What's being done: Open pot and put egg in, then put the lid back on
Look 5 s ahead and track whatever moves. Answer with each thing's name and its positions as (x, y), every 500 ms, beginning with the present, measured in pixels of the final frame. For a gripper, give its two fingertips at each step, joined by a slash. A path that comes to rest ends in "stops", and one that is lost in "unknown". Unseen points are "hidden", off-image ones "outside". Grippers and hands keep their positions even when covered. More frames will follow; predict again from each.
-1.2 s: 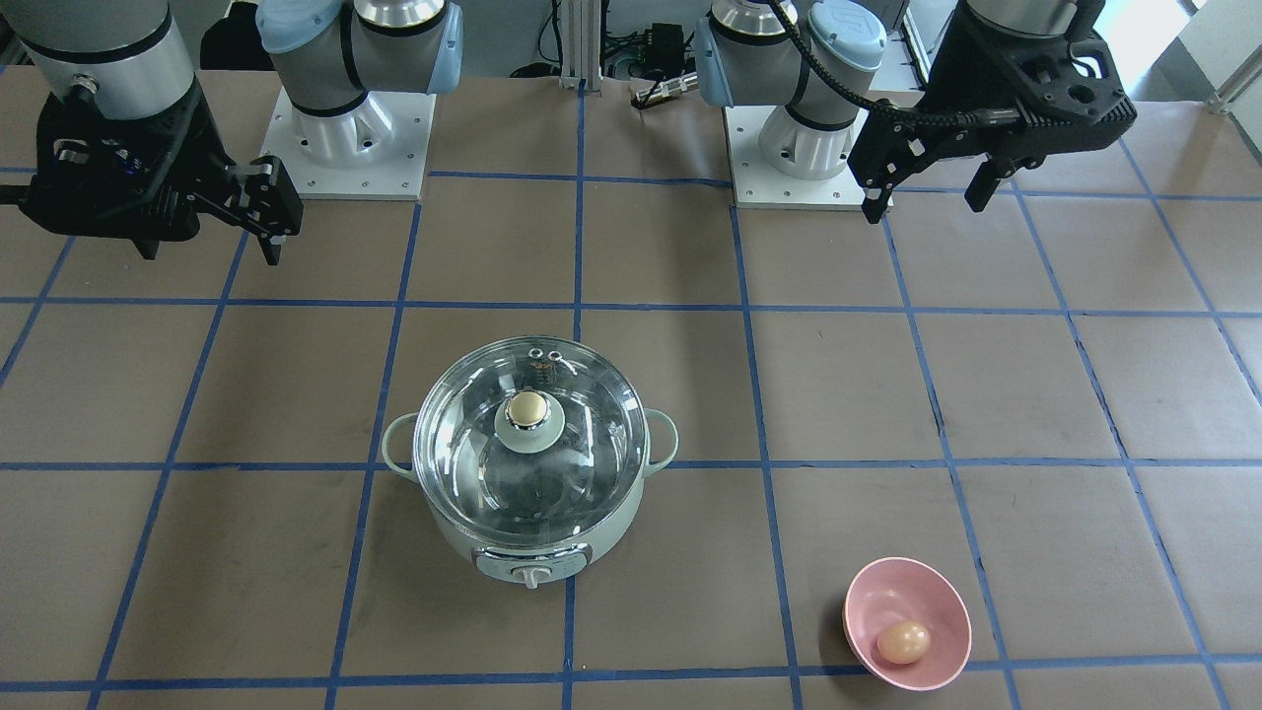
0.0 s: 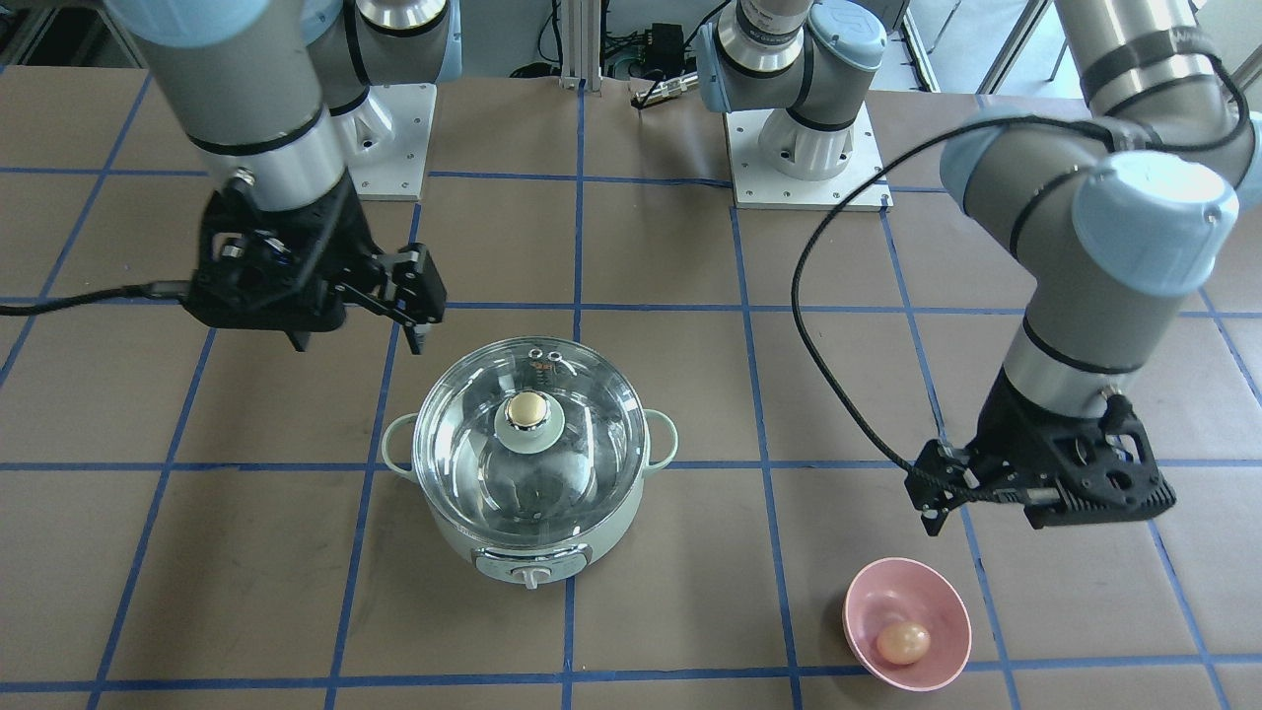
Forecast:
glass pot lid: (530, 438) (530, 438) (530, 438) (530, 438) (526, 437) (521, 437) (517, 436) (383, 389) (250, 341) (180, 314) (174, 306)
robot's left gripper: (1022, 517)/(928, 524) (1005, 592)/(922, 598) (984, 638)/(902, 636) (958, 635)/(880, 632) (943, 631)/(868, 627) (939, 636)/(864, 631) (933, 635)/(865, 631) (930, 636)/(864, 630) (919, 637)/(866, 631) stops
robot's right gripper: (418, 349)/(314, 347) (528, 398)/(435, 398) (550, 416)/(461, 413) (568, 424)/(482, 423) (561, 419)/(489, 419) (552, 417)/(503, 418) (542, 405)/(495, 409) (412, 358)/(359, 364) (254, 304)/(196, 312) (196, 272)/(136, 280) (193, 266)/(132, 274)

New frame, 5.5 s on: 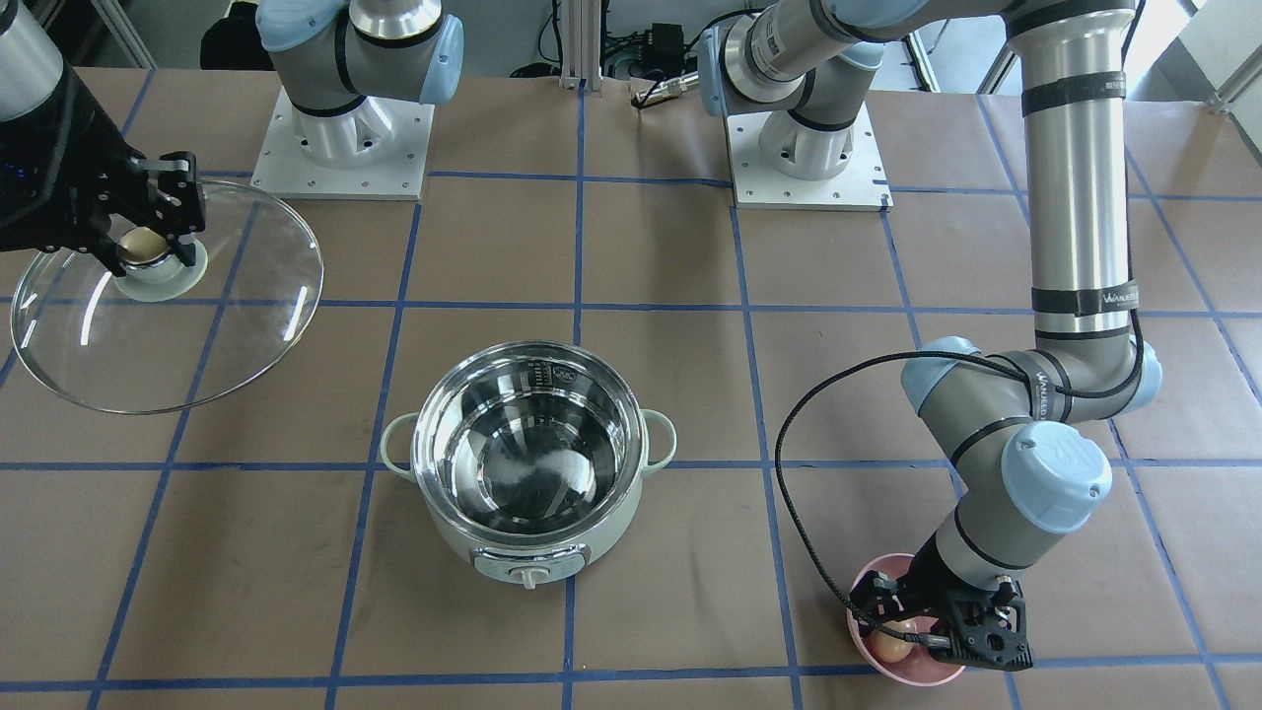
brown egg: (893, 641) (894, 642) (895, 643) (897, 643) (906, 644) (915, 645) (807, 561) (699, 477) (611, 452) (529, 448) (529, 496)
robot's left gripper: (927, 639)/(861, 631) (935, 644)/(868, 636) (932, 649)/(866, 641) (925, 650)/(863, 642) (914, 650)/(873, 646) (923, 646)/(882, 642) (902, 578)/(858, 574) (747, 476)/(701, 475) (585, 435)/(540, 436) (550, 436)/(498, 439) (576, 409)/(489, 412)

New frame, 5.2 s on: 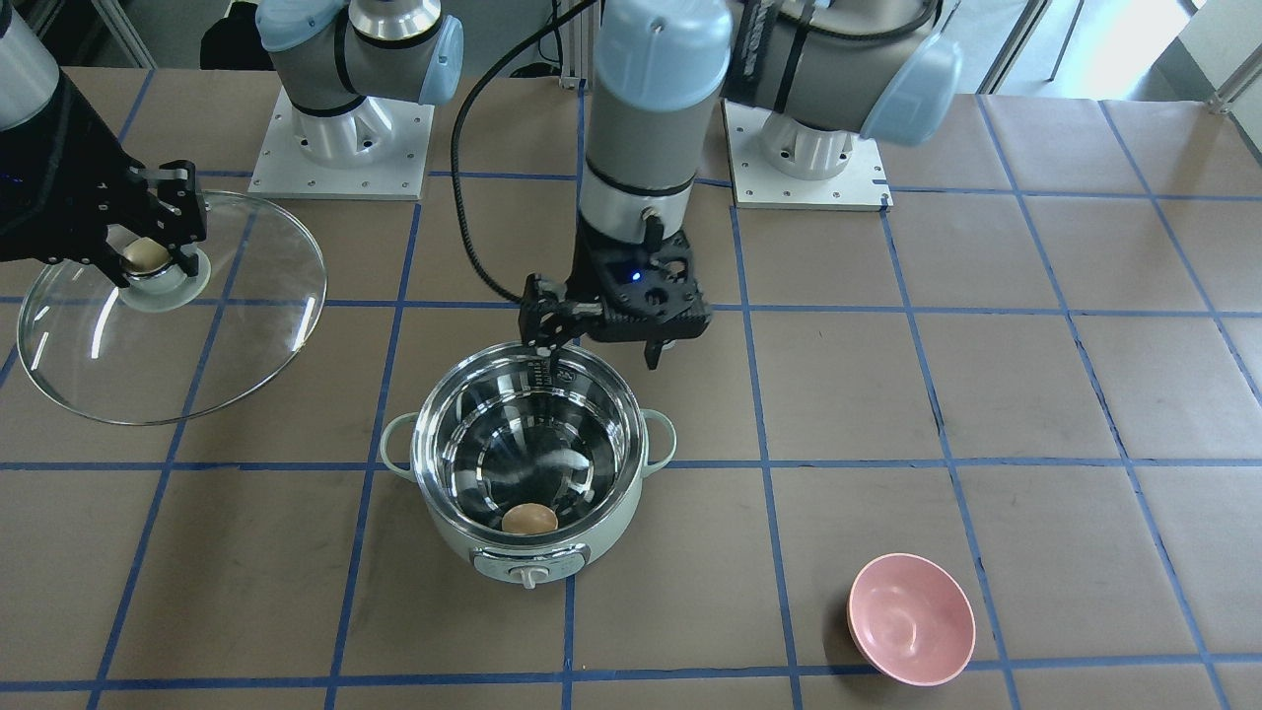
glass pot lid: (172, 308) (287, 346) (403, 385) (519, 424) (523, 427) (528, 430) stops
robot's left gripper: (639, 367)/(549, 373) (823, 219)/(730, 228) (884, 178)/(793, 192) stops
robot's right gripper: (196, 272)/(135, 282) (314, 319)/(256, 328) (459, 358)/(407, 368) (538, 385)/(490, 396) (553, 399)/(506, 409) (555, 403)/(510, 413) stops

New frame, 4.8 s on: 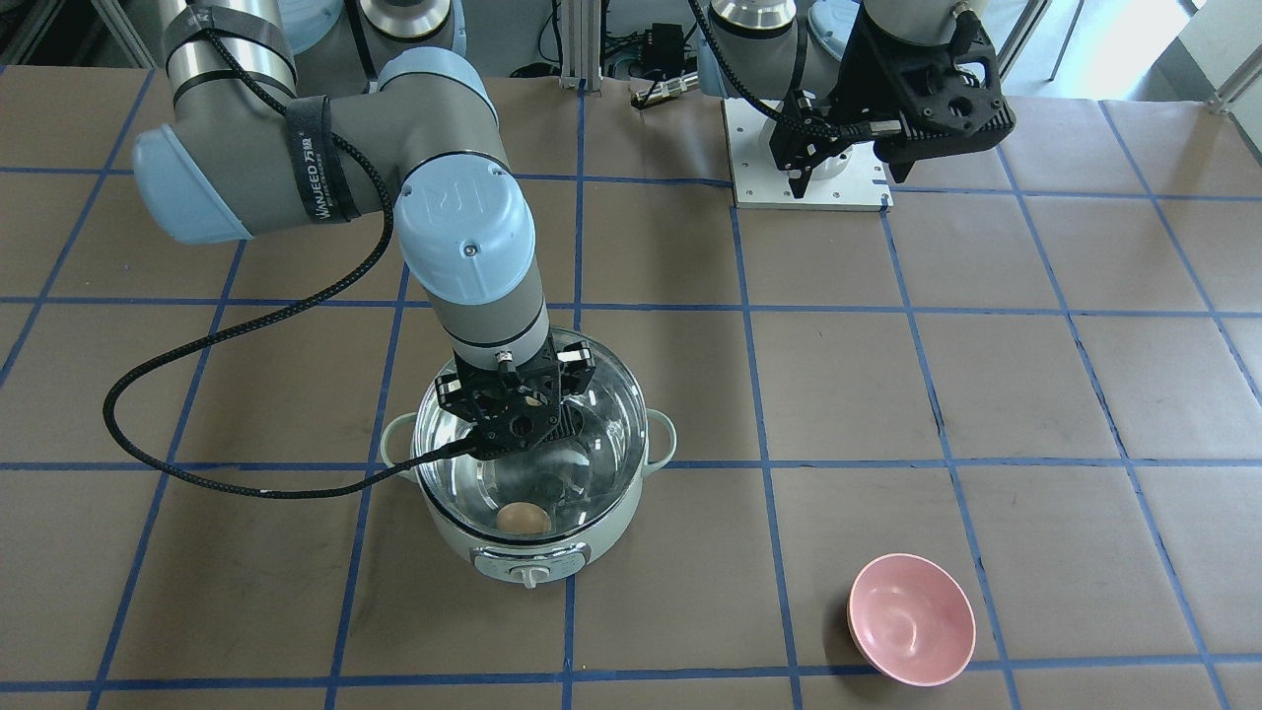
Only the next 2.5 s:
robot's right gripper: (553, 407)/(509, 418) (549, 415)/(505, 426) (553, 421)/(500, 435) (561, 403)/(474, 424) (431, 341)/(329, 349) (302, 288)/(193, 286)

